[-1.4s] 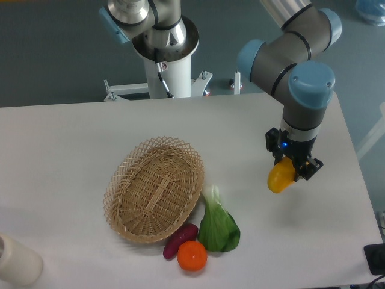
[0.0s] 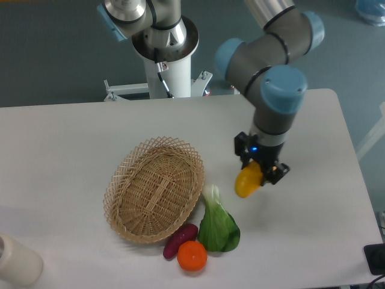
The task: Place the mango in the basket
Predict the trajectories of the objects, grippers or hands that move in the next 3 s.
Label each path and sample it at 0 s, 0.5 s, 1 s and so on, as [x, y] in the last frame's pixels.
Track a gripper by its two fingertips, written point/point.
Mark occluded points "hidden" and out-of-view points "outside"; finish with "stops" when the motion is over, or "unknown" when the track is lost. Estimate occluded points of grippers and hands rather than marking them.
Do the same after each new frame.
yellow mango: [253, 178] [203, 179] [168, 176] [158, 196] [151, 204] stops
gripper: [260, 180]/[249, 172] [204, 182]/[196, 172] [169, 180]/[161, 170] [154, 196]/[140, 181] [156, 197]/[135, 174] [201, 181]/[180, 156] [246, 181]/[224, 155]

